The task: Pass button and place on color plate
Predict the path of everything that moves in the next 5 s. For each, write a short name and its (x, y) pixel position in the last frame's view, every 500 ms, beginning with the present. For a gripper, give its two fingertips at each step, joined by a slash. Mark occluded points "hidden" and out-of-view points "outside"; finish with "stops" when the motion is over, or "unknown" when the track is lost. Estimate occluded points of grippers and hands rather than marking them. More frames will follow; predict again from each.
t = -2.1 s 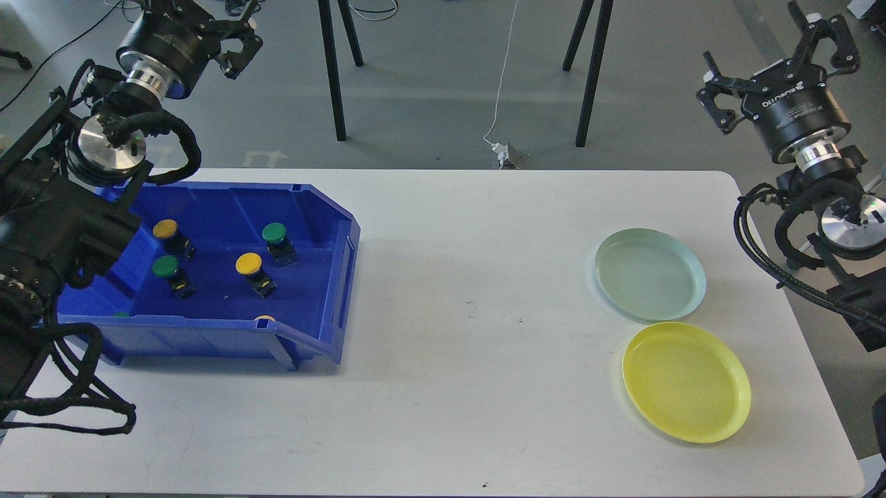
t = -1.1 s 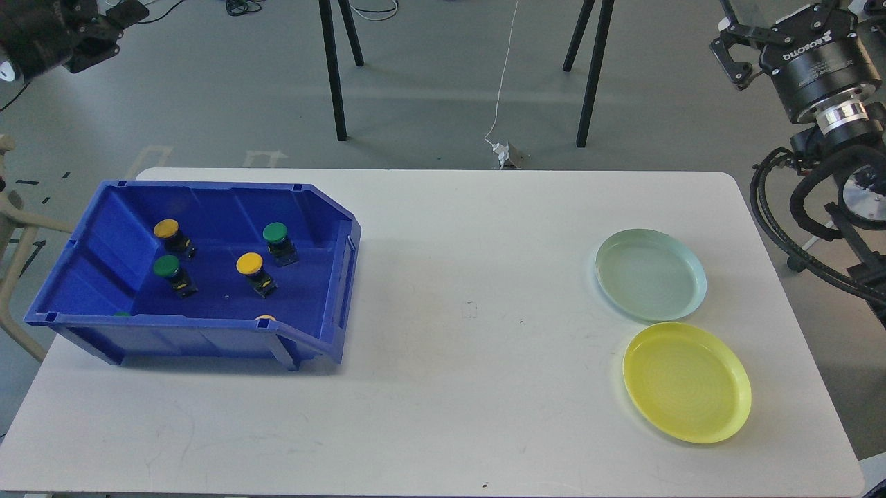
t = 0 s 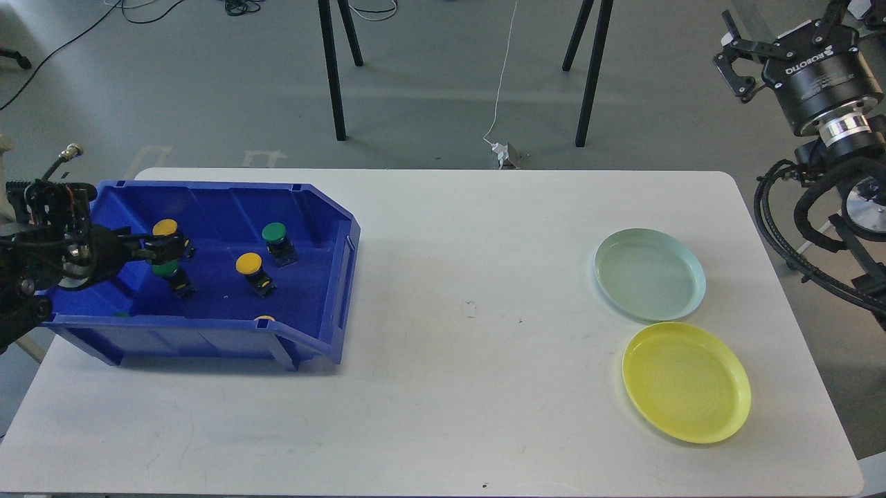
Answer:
green push button: (173, 275) (173, 275) (173, 275) (171, 274) (161, 248) (151, 219) (246, 76) (397, 47) (501, 88) (511, 95) (513, 95)
robot's left gripper: (175, 245)/(126, 241) (183, 267)/(135, 261) (183, 275)/(143, 269) (171, 274)/(145, 270) (174, 268)/(149, 264) (151, 220)/(127, 215) (179, 42)/(166, 50) (393, 40)/(384, 51) (483, 85)/(472, 95) (489, 92)/(478, 102) (490, 91)/(479, 101)
robot's right gripper: outside/(732, 7) outside/(731, 10) outside/(729, 12) outside/(731, 14) outside/(735, 15) outside/(741, 8) outside/(782, 2) (754, 6)/(682, 69) (590, 67)/(547, 129) (557, 70)/(528, 117) (543, 66)/(517, 110)

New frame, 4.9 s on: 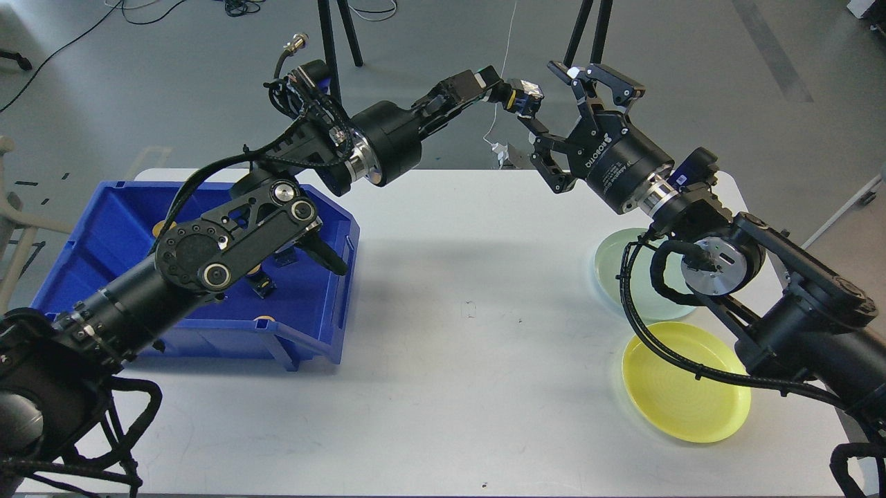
green push button: (512, 95) (514, 95) (511, 98) (567, 102) (633, 177) (658, 248) (630, 256) (615, 257) stops
robot's left gripper: (490, 91)/(479, 101) (492, 89)/(481, 100) (492, 85)/(472, 105) (494, 62)/(465, 95) outside/(405, 44) outside/(400, 48) outside/(402, 55) outside/(388, 44) outside/(268, 46) (264, 206)/(223, 184) (273, 249)/(236, 229)
robot's right gripper: (549, 65)/(522, 109) (521, 85)/(509, 105) (517, 87)/(510, 99) (544, 76)/(537, 89) (650, 204)/(647, 215) (675, 248)/(674, 261) (679, 236)/(674, 269) (759, 164)/(743, 206) outside/(875, 66) outside/(818, 80) outside/(818, 88)

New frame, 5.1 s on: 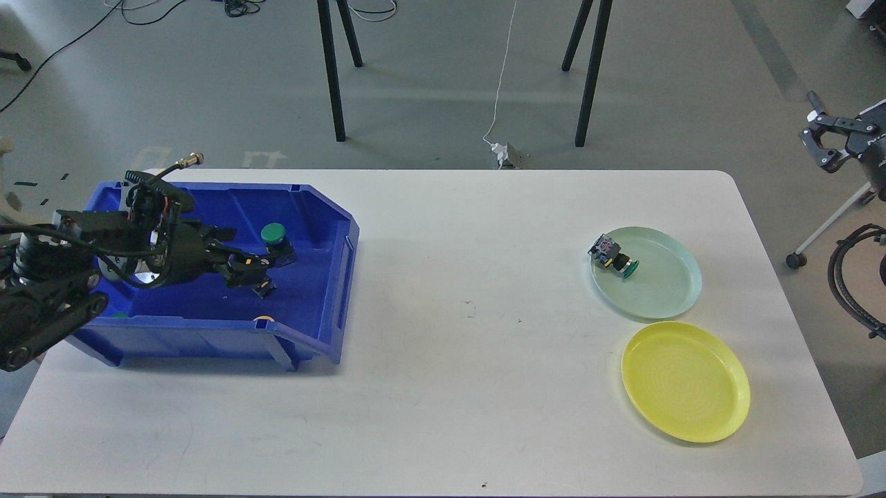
yellow push button: (255, 274) (255, 274) (257, 274) (255, 265) (239, 190) (412, 113) (493, 133) (521, 142) (518, 149) (523, 153) (540, 162)
robot's left gripper: (269, 261)/(233, 240) (268, 275)/(237, 256) (264, 272)/(245, 261) (263, 265)/(247, 256) (228, 178)/(214, 174) (397, 95)/(389, 95) (483, 126)/(473, 124) (508, 132)/(498, 130) (507, 131)/(497, 129) (508, 132)/(487, 129) (514, 127)/(479, 121)
robot's right gripper: outside/(818, 88) outside/(810, 88) (885, 47)/(808, 93) outside/(809, 91) outside/(808, 91) (764, 87)/(705, 140) (619, 137)/(581, 190) (558, 111)/(518, 167) (513, 134)/(503, 150) (510, 138)/(501, 153) (533, 135)/(524, 149)

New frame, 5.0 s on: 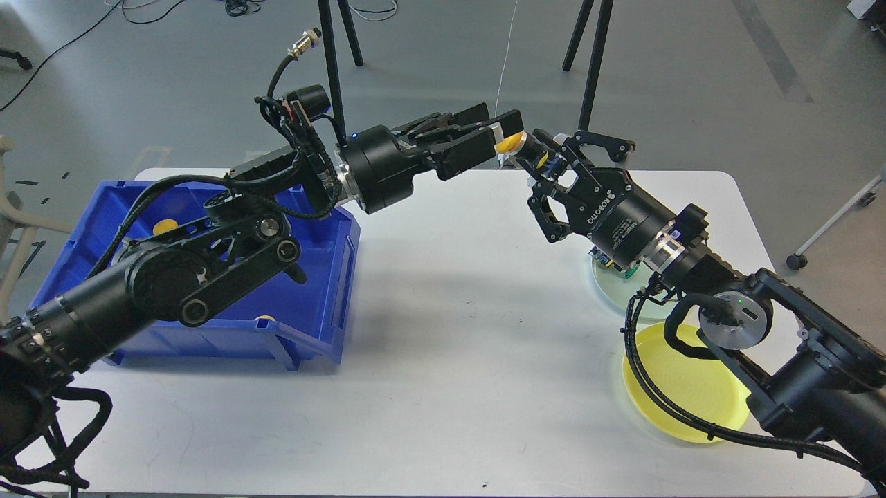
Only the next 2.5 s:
yellow push button: (533, 154) (603, 238) (673, 322) (707, 368) (695, 361) (687, 356)
robot's left gripper: (515, 128)/(482, 123) (415, 2)/(406, 49) outside/(379, 42) outside/(381, 47) outside/(380, 45) outside/(324, 8)
robot's right gripper: (530, 134)/(521, 149) (635, 219)/(629, 233) (689, 323)/(688, 336) (707, 354)/(707, 376) (704, 342)/(704, 379) (833, 133)/(785, 198)

